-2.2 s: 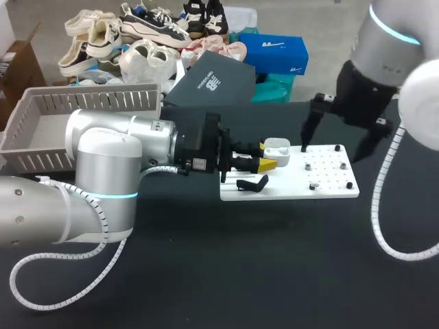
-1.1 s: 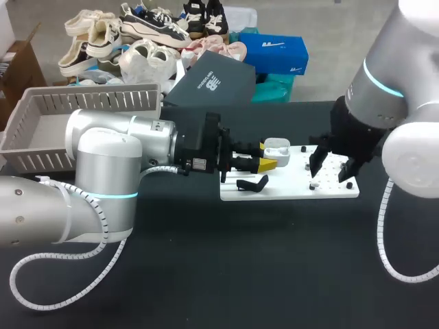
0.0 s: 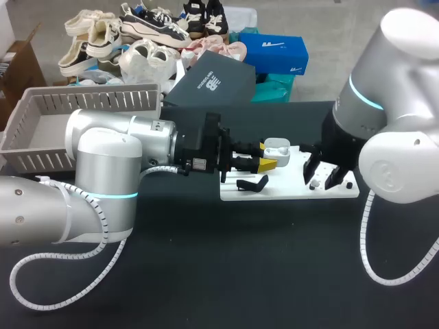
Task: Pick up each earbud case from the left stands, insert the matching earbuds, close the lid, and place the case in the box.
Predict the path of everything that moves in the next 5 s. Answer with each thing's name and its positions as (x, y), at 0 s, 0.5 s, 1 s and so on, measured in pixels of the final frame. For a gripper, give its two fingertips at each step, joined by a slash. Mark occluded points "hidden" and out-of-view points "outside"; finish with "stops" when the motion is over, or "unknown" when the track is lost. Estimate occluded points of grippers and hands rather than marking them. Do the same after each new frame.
white earbud: (315, 184) (315, 184) (315, 184) (315, 184) (316, 184) (319, 178) (325, 165) (326, 143) (309, 131) (292, 134) (283, 138)
robot's right gripper: (309, 182)/(326, 187) (310, 185)/(325, 189) (310, 184)/(324, 188) (312, 185)/(321, 188) (313, 185)/(320, 187) (315, 183)/(321, 185) (327, 165)/(333, 167) (323, 139)/(330, 140) (304, 133)/(312, 133) (289, 131)/(296, 129) (280, 139)/(287, 137)

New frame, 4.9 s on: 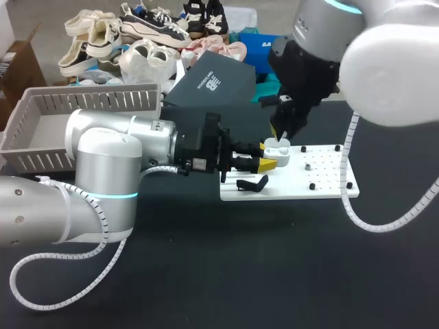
white earbud: (283, 137) (284, 139) (283, 140) (282, 141) (281, 142) (278, 144) (277, 146) (276, 146) stops
robot's right gripper: (280, 138)/(287, 136) (282, 141)/(288, 140) (279, 139)/(285, 139) (281, 139)/(286, 137) (277, 142)/(283, 141) (275, 145)/(280, 143) (272, 147)/(278, 145) (272, 146)/(278, 145) (273, 147)/(279, 145) (271, 148)/(277, 146) (271, 150)/(277, 149)

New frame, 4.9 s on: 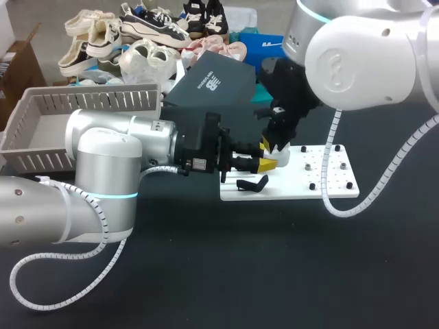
robot's right gripper: (271, 150)/(277, 148) (265, 152)/(279, 148) (266, 145)/(287, 140) (278, 149)/(309, 141) (281, 153)/(316, 146) (280, 154)/(314, 147) (274, 153)/(310, 146) (285, 149)/(324, 143) stops

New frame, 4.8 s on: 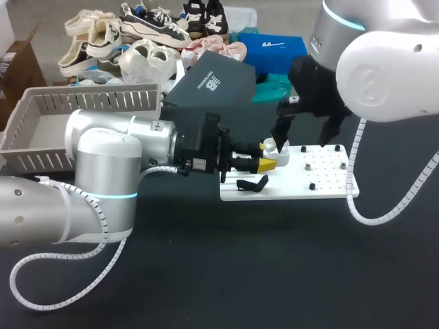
white earbud case: (276, 153) (276, 153) (276, 153) (276, 153) (276, 153) (276, 153) (276, 154) (263, 152) (230, 142) (197, 133) (159, 127)
robot's left gripper: (275, 155)/(275, 164) (275, 155)/(275, 164) (275, 155)/(275, 164) (275, 155)/(275, 164) (275, 155)/(275, 164) (275, 155)/(275, 164) (275, 155)/(275, 164) (273, 154)/(273, 162) (235, 140)/(237, 148) (199, 133)/(201, 140) (155, 129)/(160, 135)
robot's right gripper: (281, 150)/(321, 144) (283, 154)/(323, 149) (275, 153)/(314, 147) (276, 143)/(315, 138) (280, 127)/(320, 131) (280, 137)/(320, 141) (280, 141)/(321, 142) (292, 136)/(331, 138) (301, 143)/(338, 141) (307, 147)/(343, 146) (307, 148)/(343, 146)

